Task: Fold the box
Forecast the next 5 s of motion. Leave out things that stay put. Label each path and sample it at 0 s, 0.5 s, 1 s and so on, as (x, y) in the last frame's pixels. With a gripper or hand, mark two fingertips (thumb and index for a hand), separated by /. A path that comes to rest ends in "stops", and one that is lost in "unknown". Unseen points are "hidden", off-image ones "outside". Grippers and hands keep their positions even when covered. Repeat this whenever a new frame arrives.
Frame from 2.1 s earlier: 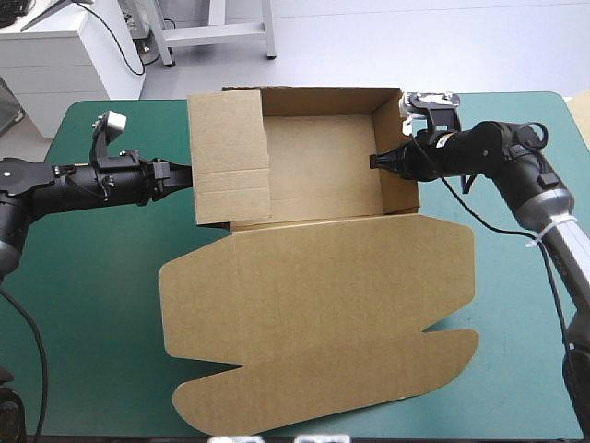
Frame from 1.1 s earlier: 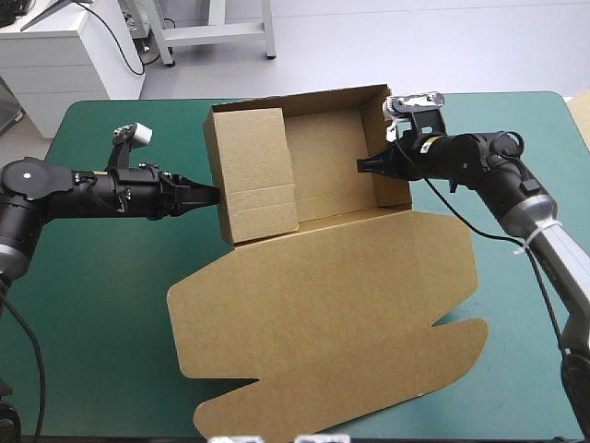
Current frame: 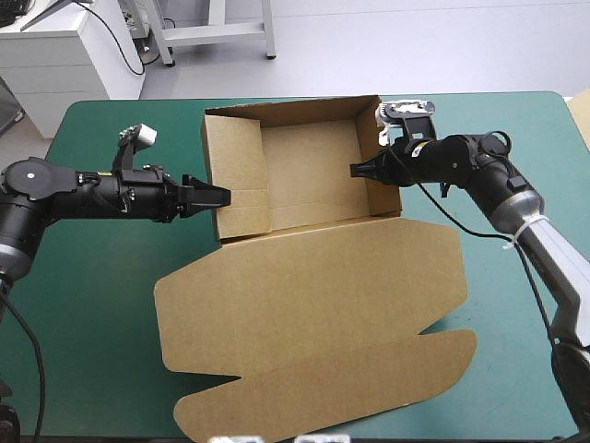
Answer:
brown cardboard box: (310, 269) (311, 276) (316, 282) (322, 289) (316, 304) (308, 312) (305, 313) (301, 312) stops
left gripper: (230, 194)/(230, 200) (239, 206)/(234, 212) (237, 214)/(230, 219) (235, 222)/(227, 226) (238, 221)/(230, 224) (239, 222)/(231, 224) (237, 211)/(224, 213) (234, 197)/(214, 198) (231, 182)/(204, 183) (216, 228)/(189, 218) (196, 293)/(172, 267)
right gripper: (376, 173)/(384, 174) (371, 181)/(379, 182) (378, 189)/(386, 190) (385, 197)/(394, 198) (389, 216)/(397, 217) (385, 228)/(394, 229) (383, 221)/(396, 222) (381, 209)/(401, 210) (379, 197)/(406, 199) (383, 204)/(410, 205) (386, 216)/(411, 216)

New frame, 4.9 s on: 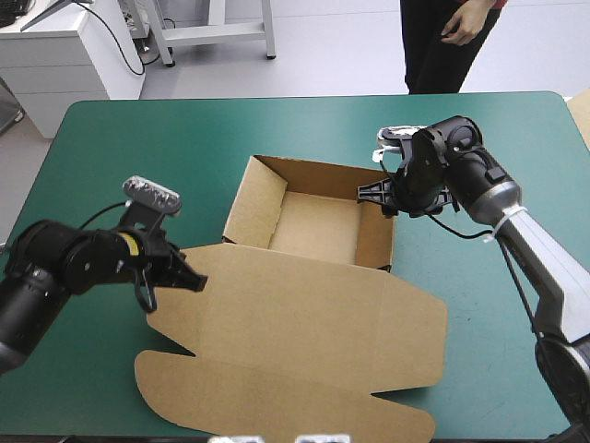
brown cardboard box: (298, 312) (303, 315) (312, 317) (348, 307) (440, 281) (512, 278) (534, 285) (537, 286) stops
left gripper: (201, 280)/(175, 258) (175, 354)/(158, 311) (155, 410)/(145, 351) stops
right gripper: (386, 213)/(414, 213) (382, 228)/(400, 228) (382, 239)/(392, 238) (415, 230)/(424, 228) (524, 215)/(529, 216) (588, 220)/(588, 221) outside outside outside outside (561, 254)/(582, 257)
hand on the left: outside outside outside outside outside outside (393, 18)/(386, 30) (358, 38)/(351, 44) (398, 39)/(390, 45) (438, 40)/(429, 46) (475, 43)/(468, 48)
hand on the right: (442, 33)/(442, 41) (454, 59)/(457, 64) (462, 79)/(466, 83) (459, 81)/(462, 86) (460, 81)/(464, 85) (464, 80)/(466, 84) (468, 78)/(469, 84) (475, 70)/(474, 77) (494, 49)/(493, 55) (512, 27)/(512, 34) (526, 11)/(526, 18)

